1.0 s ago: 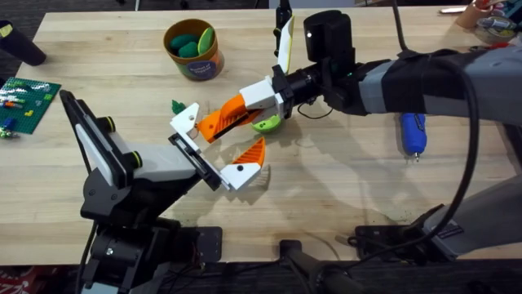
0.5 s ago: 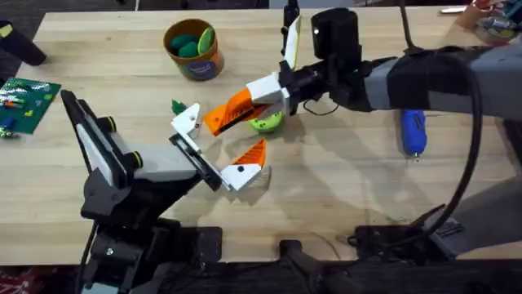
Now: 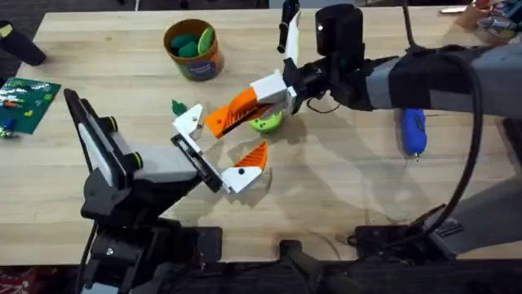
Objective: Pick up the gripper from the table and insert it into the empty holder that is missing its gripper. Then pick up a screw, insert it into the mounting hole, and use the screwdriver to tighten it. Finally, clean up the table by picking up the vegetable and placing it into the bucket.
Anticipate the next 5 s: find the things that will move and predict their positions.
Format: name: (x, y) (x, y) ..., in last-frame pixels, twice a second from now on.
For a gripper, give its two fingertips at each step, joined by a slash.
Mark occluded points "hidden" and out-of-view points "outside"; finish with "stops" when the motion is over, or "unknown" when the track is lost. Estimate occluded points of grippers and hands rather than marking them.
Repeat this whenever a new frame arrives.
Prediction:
orange gripper finger piece: (227, 118) (222, 123) (221, 123) (220, 122) (218, 121) (215, 121) (212, 121) stops
right gripper: (221, 131)/(224, 133) (214, 139)/(218, 140) (214, 139)/(218, 140) (213, 137)/(216, 139) (209, 135)/(212, 138) (203, 134)/(207, 137) (198, 133)/(202, 136) (197, 132)/(201, 136) (197, 132)/(201, 136) (196, 132)/(205, 134) (196, 129)/(217, 129)

